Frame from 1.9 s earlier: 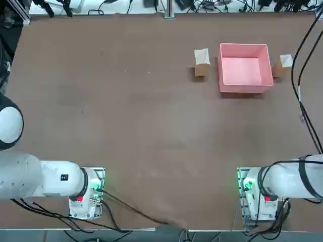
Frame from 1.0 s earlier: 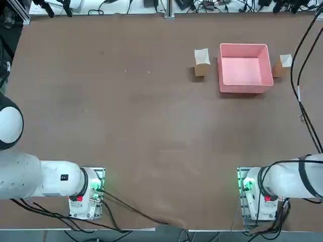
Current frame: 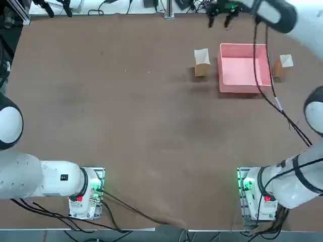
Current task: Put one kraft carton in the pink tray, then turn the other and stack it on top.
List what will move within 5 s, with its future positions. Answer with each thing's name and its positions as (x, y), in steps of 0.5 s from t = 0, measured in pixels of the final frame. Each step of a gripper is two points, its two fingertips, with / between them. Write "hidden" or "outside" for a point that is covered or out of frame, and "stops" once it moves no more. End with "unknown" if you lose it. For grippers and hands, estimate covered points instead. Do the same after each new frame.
kraft carton with white top: (202, 63) (202, 63) (202, 63) (202, 63) (202, 63) (202, 59) (214, 42) (232, 40) (248, 42) (257, 48) (252, 53)
right gripper: (210, 27)/(226, 27) (194, 40)/(209, 39) (191, 50)/(206, 48) (190, 57)/(207, 56) (192, 63)/(208, 62) (195, 59)/(207, 58) (205, 40)/(217, 37) (225, 42)/(235, 37) (244, 46)/(250, 37) (257, 55)/(259, 44) (254, 61)/(255, 50)

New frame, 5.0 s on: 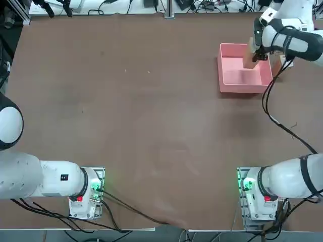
kraft carton with white top: (252, 53) (248, 58) (245, 66) stops
right gripper: (254, 61)/(255, 50) (250, 68)/(251, 56) (247, 74)/(249, 62) (248, 73)/(249, 57) (261, 53)/(260, 38) (276, 55)/(276, 42) (284, 58)/(287, 52) (282, 52)/(296, 49) (280, 53)/(294, 53) (279, 57)/(292, 58) (276, 60)/(288, 62)

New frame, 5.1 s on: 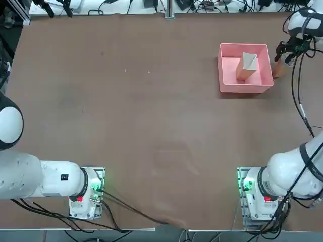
kraft carton with white top: (283, 66) (282, 66) (287, 59) (290, 43) (280, 36) (268, 38) (259, 44) (256, 48) (253, 53) (252, 58) (248, 65)
right gripper: (276, 61)/(287, 63) (277, 65)/(282, 64) (282, 58)/(287, 56) (284, 42)/(290, 38) (276, 36)/(281, 30) (267, 41)/(272, 33) (261, 50)/(263, 40) (259, 56)/(260, 45) (257, 60)/(258, 50) (257, 64)/(258, 52) (262, 62)/(263, 46)

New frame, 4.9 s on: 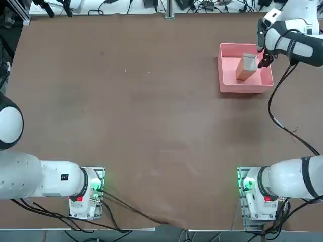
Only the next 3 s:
right gripper: (259, 67)/(259, 51) (270, 48)/(275, 32) (274, 34)/(284, 22) (276, 21)/(291, 16) (278, 8)/(298, 10) stops

